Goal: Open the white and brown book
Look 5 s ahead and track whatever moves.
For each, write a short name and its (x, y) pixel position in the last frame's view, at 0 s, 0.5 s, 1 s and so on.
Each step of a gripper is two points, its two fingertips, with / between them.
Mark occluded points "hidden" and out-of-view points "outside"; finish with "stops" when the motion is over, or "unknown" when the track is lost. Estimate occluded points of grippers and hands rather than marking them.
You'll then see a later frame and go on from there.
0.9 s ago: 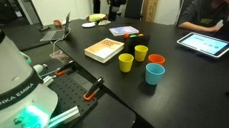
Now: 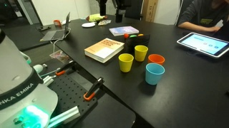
gripper: (120, 23)/(105, 17) (119, 36)/(108, 30) (111, 44)/(102, 37) (107, 49)/(98, 41) (110, 56)/(100, 48) (112, 59)/(102, 52) (114, 55)/(104, 49) (113, 53)/(102, 48) (113, 50)/(102, 43) (110, 43)/(99, 37) (105, 37)/(94, 31)

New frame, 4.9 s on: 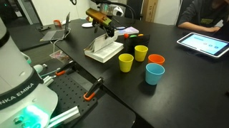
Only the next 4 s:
white and brown book: (103, 48) (102, 44) (99, 42) (98, 44) (98, 45) (98, 45) stops
gripper: (106, 40)/(96, 33) (99, 33)/(89, 26) (93, 31)/(83, 24) (80, 32)/(69, 26) (80, 37)/(70, 31) (79, 38)/(68, 32) (77, 41)/(66, 36) (78, 44)/(67, 39) (76, 42)/(66, 36)

